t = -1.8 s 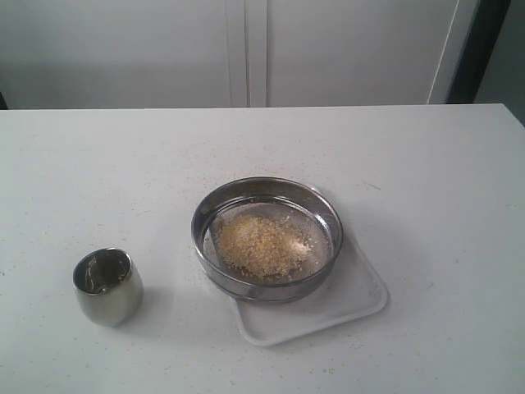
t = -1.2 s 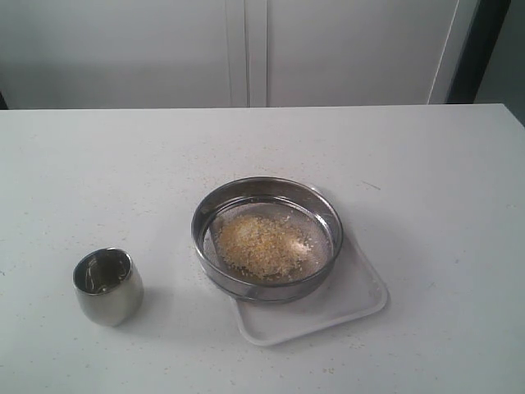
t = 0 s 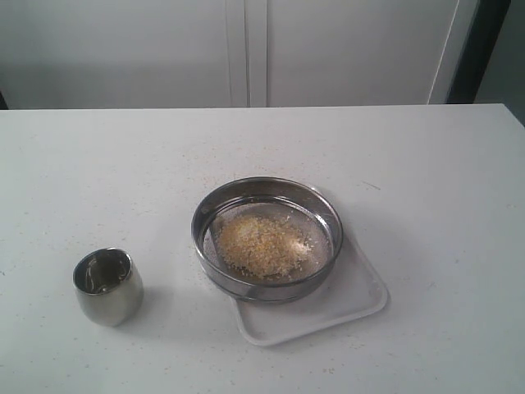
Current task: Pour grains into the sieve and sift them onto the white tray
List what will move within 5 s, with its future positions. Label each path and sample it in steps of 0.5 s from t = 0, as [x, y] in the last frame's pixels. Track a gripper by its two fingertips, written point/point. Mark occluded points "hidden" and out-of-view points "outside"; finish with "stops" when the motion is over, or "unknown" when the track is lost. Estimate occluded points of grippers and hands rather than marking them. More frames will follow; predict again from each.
robot's right gripper: outside outside outside outside outside [512, 175]/[512, 175] [416, 165]/[416, 165] [346, 176]/[346, 176] [344, 195]/[345, 195] [335, 212]/[353, 208] [323, 228]/[342, 224]

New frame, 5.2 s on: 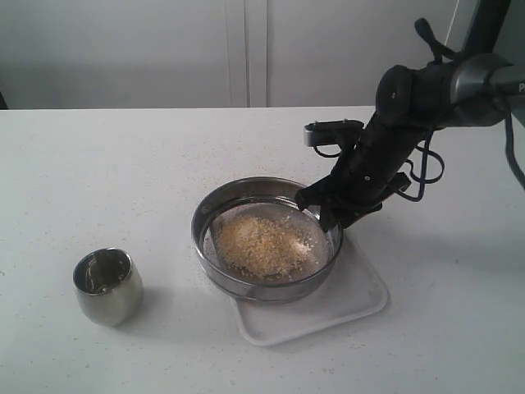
round metal sieve: [267, 239] [272, 247] [273, 232] [284, 218] [290, 218] [292, 222] [294, 223] [296, 216] [298, 231] [292, 225] [296, 216]
robot's right gripper: [322, 228]/[341, 224] [324, 239]/[338, 237] [329, 229]/[335, 229] [346, 198]/[351, 198] [351, 213]/[357, 213] [351, 213]/[356, 213] [348, 210]/[351, 210] [355, 214]/[358, 214] [355, 211]/[358, 211] [345, 214]/[347, 214] [363, 207]/[366, 207]

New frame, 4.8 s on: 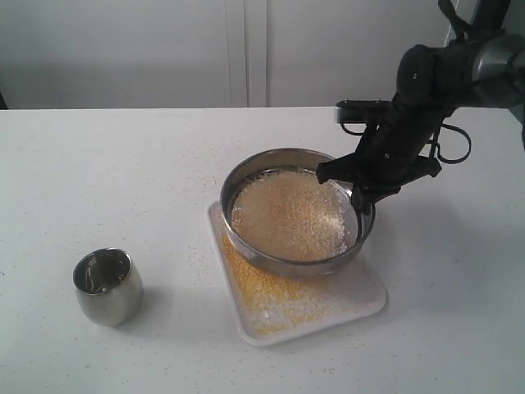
round metal sieve: [298, 213] [295, 220] [291, 227] [282, 220] [289, 226] [292, 229] [288, 235] [284, 239] [290, 222] [289, 226] [280, 221]
robot's right gripper: [353, 209]/[356, 209] [357, 209]/[360, 209] [352, 217]/[355, 217] [339, 203]/[342, 203] [348, 211]/[351, 211] [351, 208]/[354, 208] [353, 202]/[356, 201] [346, 217]/[348, 216] [352, 209]/[355, 208] [346, 207]/[349, 207] [343, 197]/[346, 197]

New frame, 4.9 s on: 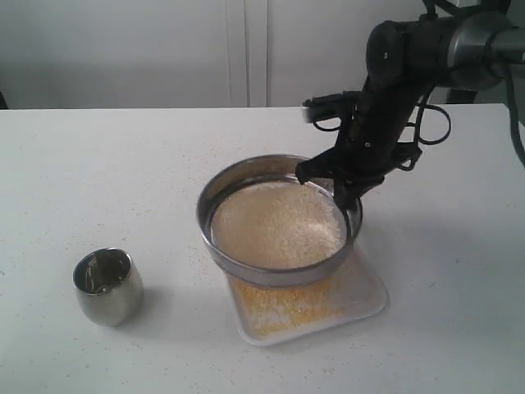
round metal sieve: [280, 221] [282, 222] [292, 220] [285, 226] [283, 201] [286, 219] [284, 211] [279, 220] [278, 214] [289, 222] [296, 223]
robot's right gripper: [341, 202]/[344, 201] [337, 199]/[340, 199] [349, 203]/[352, 203] [340, 193]/[343, 193] [341, 202]/[344, 202] [343, 195]/[345, 195] [343, 198]/[346, 198] [334, 206]/[337, 206] [338, 203]/[340, 203] [351, 199]/[354, 199] [351, 195]/[354, 194]

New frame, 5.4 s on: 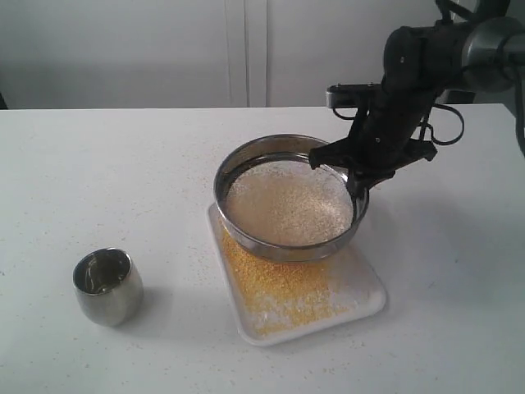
round metal sieve: [291, 199] [296, 212] [295, 228] [294, 224] [303, 228] [302, 231] [300, 232] [316, 216] [355, 187] [387, 167] [402, 158]
robot's right gripper: [349, 195]/[352, 194] [350, 206]/[353, 206] [362, 210]/[365, 210] [350, 219]/[353, 219] [350, 211]/[353, 210] [361, 217]/[364, 217] [362, 220]/[366, 220] [364, 215]/[367, 215] [417, 196]/[420, 197] [456, 178]/[459, 179] [463, 183]/[466, 184]

